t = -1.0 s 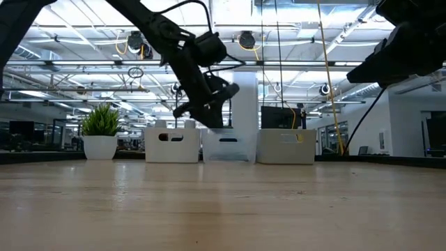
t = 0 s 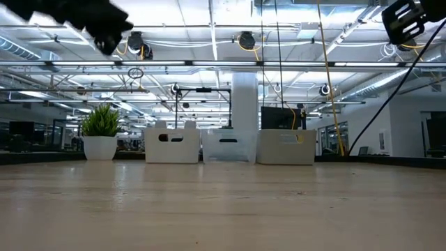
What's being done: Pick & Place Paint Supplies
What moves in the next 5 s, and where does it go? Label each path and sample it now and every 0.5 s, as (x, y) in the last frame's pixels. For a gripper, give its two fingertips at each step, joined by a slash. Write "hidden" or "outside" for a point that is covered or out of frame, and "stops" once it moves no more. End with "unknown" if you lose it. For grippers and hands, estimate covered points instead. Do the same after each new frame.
robot's left gripper: (135, 20)/(130, 11) (115, 54)/(107, 46) (110, 49)/(102, 41) stops
robot's right gripper: outside outside (381, 31)/(381, 31) (382, 55)/(382, 55) (382, 63)/(382, 63) stops

